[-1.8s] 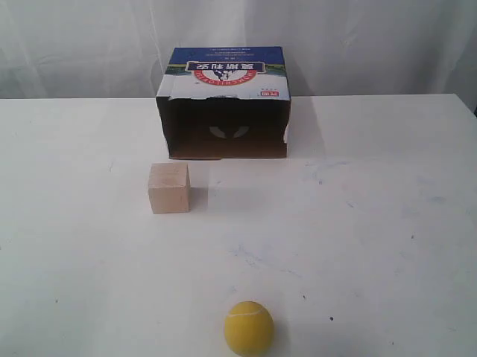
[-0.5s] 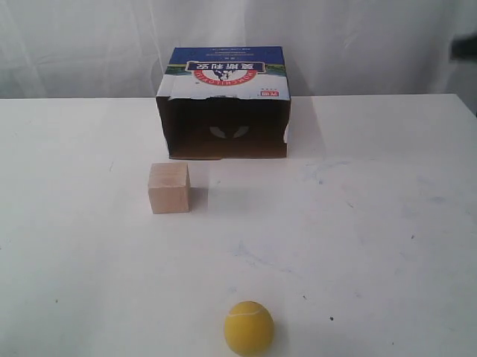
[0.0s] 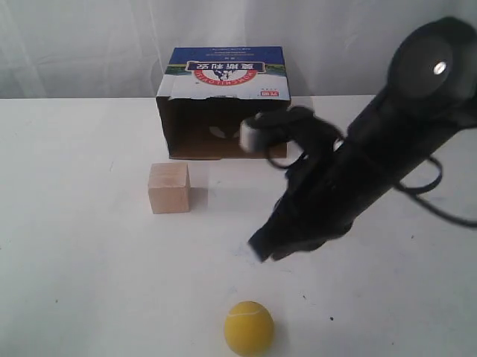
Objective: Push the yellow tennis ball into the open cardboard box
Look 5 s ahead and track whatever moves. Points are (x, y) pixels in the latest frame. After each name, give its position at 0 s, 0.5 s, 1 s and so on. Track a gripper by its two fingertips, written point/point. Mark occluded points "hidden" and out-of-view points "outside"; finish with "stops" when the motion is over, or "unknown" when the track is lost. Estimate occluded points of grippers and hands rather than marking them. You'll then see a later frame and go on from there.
yellow tennis ball: (249, 328) (249, 328) (248, 327) (245, 312) (241, 297) (235, 282) (223, 262) (211, 242) (211, 228) (212, 211) (212, 200)
robot's right gripper: (269, 253)/(269, 253) (248, 308)/(248, 308) (239, 318)/(239, 318) (224, 264)/(224, 263) (229, 270)/(229, 270) (232, 217)/(232, 217) (231, 228)/(231, 228) (191, 227)/(191, 227) (230, 198)/(230, 198) (224, 179)/(224, 179) (208, 210)/(208, 210)

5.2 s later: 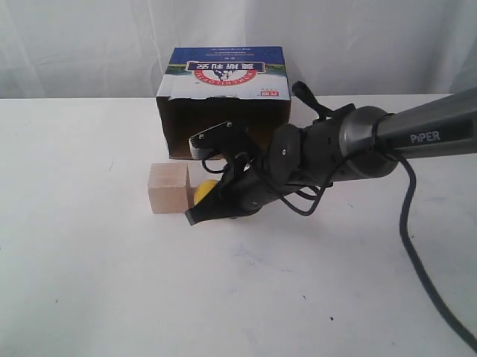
yellow tennis ball: (211, 196) (221, 196) (223, 179) hidden hidden hidden (197, 142) (209, 135) (214, 122) (198, 113) (199, 107)
robot's right gripper: (218, 208)/(218, 208) (229, 206)/(229, 206) (216, 219)/(216, 219) (208, 190)/(208, 190) (420, 171)/(420, 171) outside outside outside outside outside outside

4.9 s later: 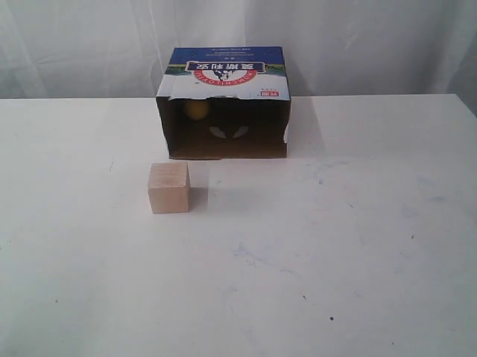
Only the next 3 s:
yellow tennis ball: (196, 107) (213, 105) (230, 104) (247, 102) (254, 104) (242, 101) (231, 101)

